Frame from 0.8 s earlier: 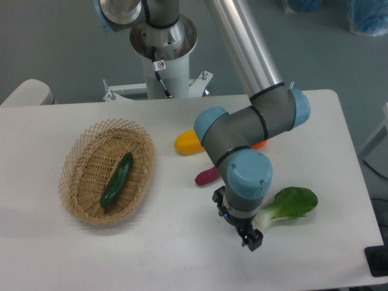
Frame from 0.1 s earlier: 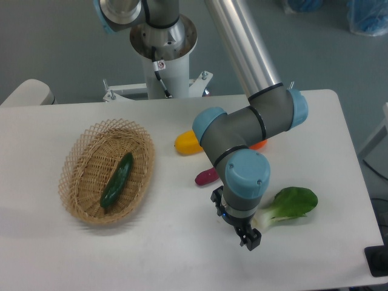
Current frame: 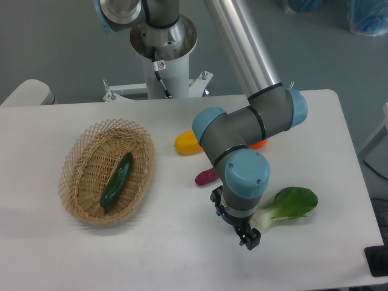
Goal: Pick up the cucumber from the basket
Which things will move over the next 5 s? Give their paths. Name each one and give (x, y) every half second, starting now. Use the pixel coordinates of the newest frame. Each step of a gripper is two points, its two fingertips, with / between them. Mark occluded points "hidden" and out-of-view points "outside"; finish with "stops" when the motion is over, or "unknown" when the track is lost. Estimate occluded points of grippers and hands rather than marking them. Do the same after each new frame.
green cucumber: (117, 180) (117, 180) (117, 180) (117, 180) (117, 180) (117, 180) (117, 180) (121, 182) (134, 190) (163, 208) (208, 221)
gripper: (243, 243)/(222, 214) (231, 242)/(208, 215) (193, 217)/(172, 191) (150, 199)/(129, 175) (127, 188)/(104, 168) (124, 195)/(100, 178) (116, 190)/(109, 185) (116, 187)/(115, 187) (130, 198)/(129, 197) (158, 218)/(156, 218) (206, 228)/(204, 227)

